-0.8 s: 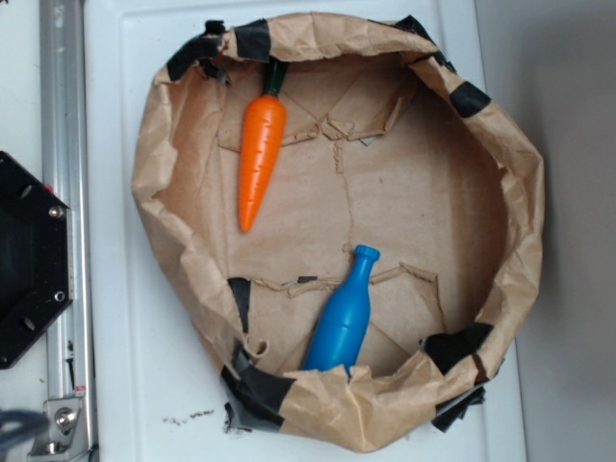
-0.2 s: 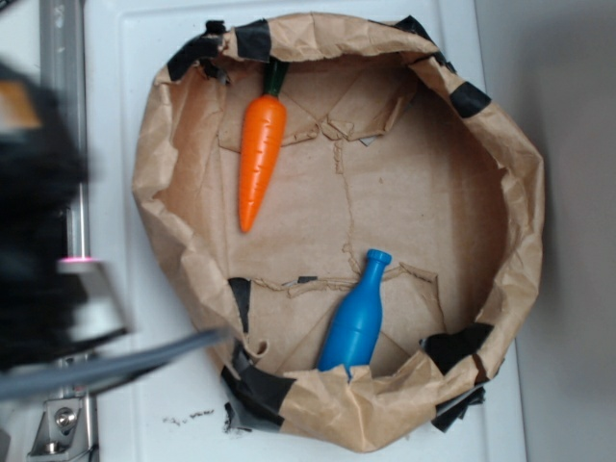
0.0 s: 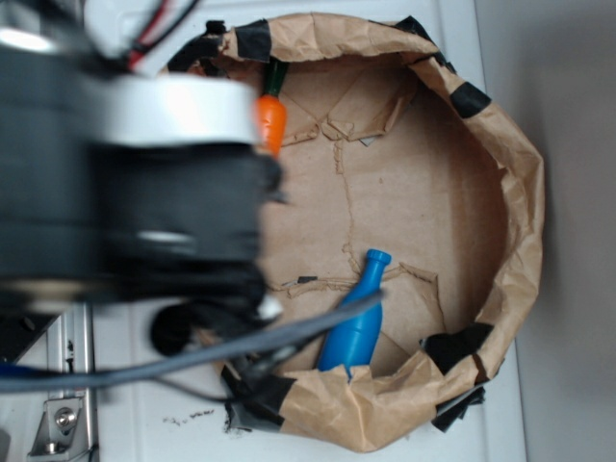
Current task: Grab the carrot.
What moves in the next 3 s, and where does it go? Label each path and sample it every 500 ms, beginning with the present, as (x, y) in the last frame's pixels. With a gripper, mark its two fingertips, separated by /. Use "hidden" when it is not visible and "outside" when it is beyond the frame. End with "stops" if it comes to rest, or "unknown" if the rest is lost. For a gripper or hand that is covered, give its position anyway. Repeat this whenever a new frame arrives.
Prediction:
orange toy carrot: (261, 144) (261, 144) (252, 142) (252, 142) (251, 139) (279, 136) (302, 136)
robot's right gripper: (156, 181)/(213, 293) (248, 164)/(319, 228) (213, 136)/(275, 194) (213, 136)/(276, 194) (224, 136)/(283, 193) (258, 140)/(294, 180) (273, 140)/(305, 186)

